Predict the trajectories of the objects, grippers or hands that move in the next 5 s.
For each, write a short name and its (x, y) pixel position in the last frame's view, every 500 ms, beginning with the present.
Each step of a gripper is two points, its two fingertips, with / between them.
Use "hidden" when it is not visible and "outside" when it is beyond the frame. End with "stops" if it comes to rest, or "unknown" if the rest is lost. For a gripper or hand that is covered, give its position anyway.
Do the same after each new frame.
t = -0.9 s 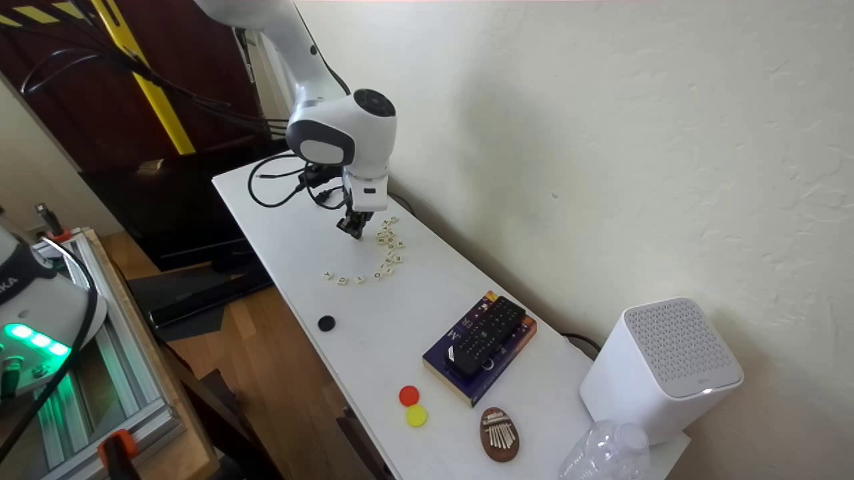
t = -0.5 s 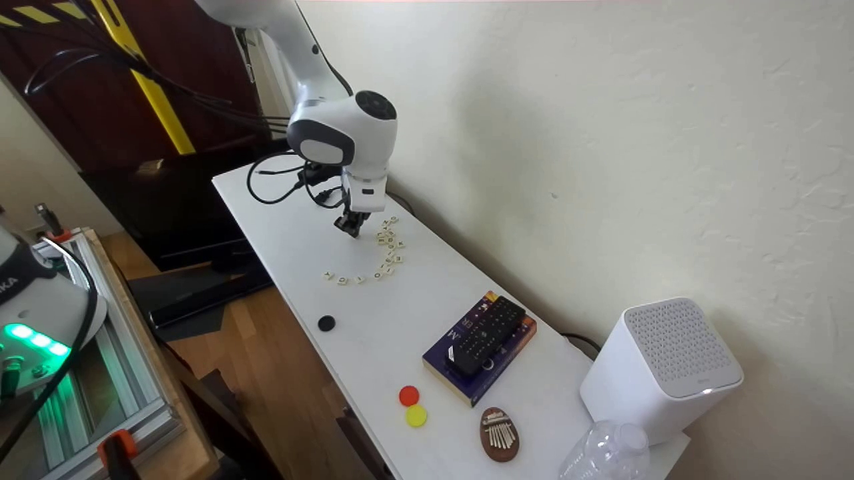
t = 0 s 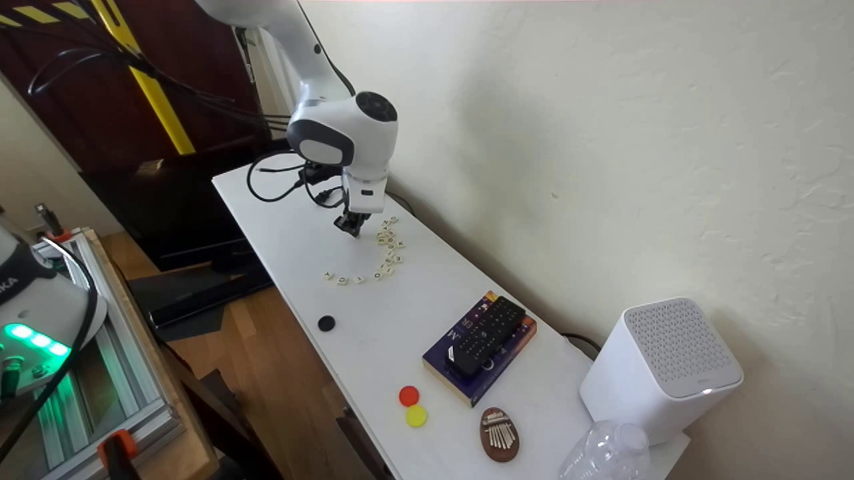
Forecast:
gripper: (353, 235)/(353, 235) (357, 228)/(358, 228) (351, 221)/(351, 221) (346, 217)/(346, 217) stops

